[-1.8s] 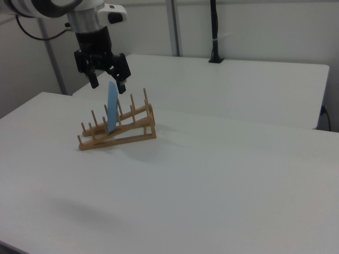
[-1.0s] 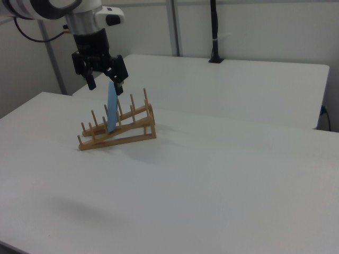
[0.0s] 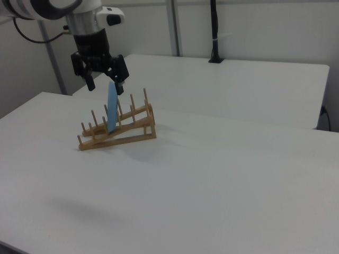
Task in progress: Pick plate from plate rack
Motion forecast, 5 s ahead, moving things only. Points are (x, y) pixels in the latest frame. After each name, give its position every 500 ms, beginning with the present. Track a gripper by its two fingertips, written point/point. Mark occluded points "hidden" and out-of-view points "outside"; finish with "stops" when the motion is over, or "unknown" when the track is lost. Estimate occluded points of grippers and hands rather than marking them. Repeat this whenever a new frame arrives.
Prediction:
gripper: (121, 94)/(95, 90) (122, 93)/(93, 92) (125, 89)/(96, 89) (122, 75)/(98, 74) (120, 82)/(98, 80) (119, 84)/(98, 83) (120, 88)/(99, 86) (119, 89)/(98, 88) (117, 95)/(102, 93) (115, 91)/(105, 90) (116, 90)/(109, 90)

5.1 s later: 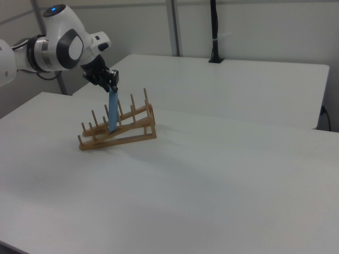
blue plate: (113, 106) (112, 103) (111, 100) (107, 92) (103, 85) (106, 101) (109, 122) (113, 147) (116, 171) (121, 180) (125, 184)
wooden plate rack: (121, 125) (119, 124) (118, 123) (112, 122) (105, 123) stops
gripper: (117, 91)/(110, 91) (117, 94)/(114, 94) (117, 91)/(114, 91) (116, 86)/(114, 86) (113, 75)/(111, 75) (122, 90)/(121, 90) (127, 119)/(124, 118) (138, 157)/(136, 156) (141, 171)/(139, 170) (144, 179)/(139, 177) (155, 179)/(131, 172)

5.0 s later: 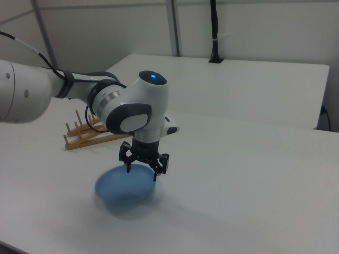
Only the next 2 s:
gripper: (155, 179)/(131, 172) (152, 150)/(128, 137) (135, 113)/(116, 98) (136, 93)/(113, 89) (130, 95)/(106, 92)

